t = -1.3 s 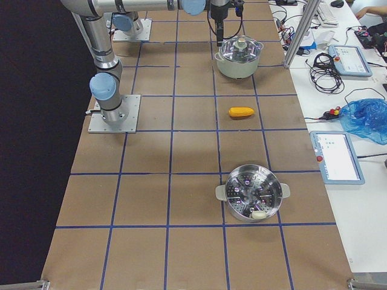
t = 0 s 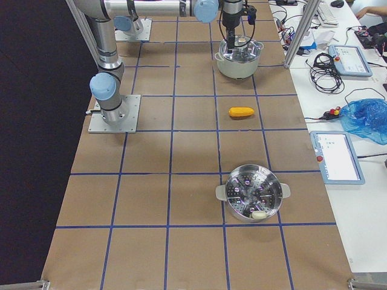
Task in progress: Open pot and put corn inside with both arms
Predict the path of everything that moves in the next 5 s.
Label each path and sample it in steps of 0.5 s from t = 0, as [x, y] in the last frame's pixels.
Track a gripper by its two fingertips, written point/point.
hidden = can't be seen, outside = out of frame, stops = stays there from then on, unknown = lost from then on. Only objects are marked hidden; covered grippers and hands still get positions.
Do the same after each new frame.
yellow corn cob: [241, 112] [241, 112] [241, 112] [241, 112] [242, 109] [243, 103] [248, 82] [249, 64] [245, 53] [242, 52] [239, 56]
glass pot lid: [241, 48] [241, 48] [241, 48] [241, 48] [241, 48] [241, 48] hidden hidden [231, 29] stops
right gripper: [230, 53]/[230, 49] [236, 80]/[236, 75] [243, 108]/[242, 102] [242, 116]/[242, 110] [242, 113]/[242, 107] [243, 107]/[243, 102] [247, 86]/[247, 81] [248, 68]/[248, 62] [245, 56]/[245, 51] [242, 56]/[242, 51] [239, 59]/[239, 54]
left gripper: outside outside [243, 43]/[242, 39] [243, 44]/[242, 39] [242, 44]/[242, 40] [241, 44]/[241, 40] [238, 35]/[238, 32] [235, 28]/[235, 25] [232, 26]/[232, 23] stops

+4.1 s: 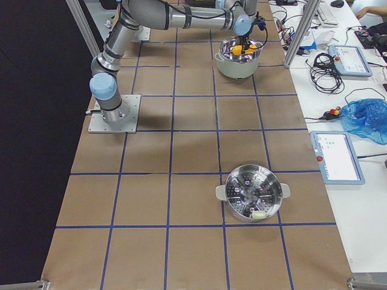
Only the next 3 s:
yellow corn cob: [244, 50] [241, 53] [238, 57] stops
right gripper: [244, 53]/[244, 48] [241, 57]/[241, 52] [238, 60]/[238, 55] [237, 56]/[237, 51] [233, 52]/[233, 47] [227, 52]/[227, 47] [221, 51]/[220, 47]

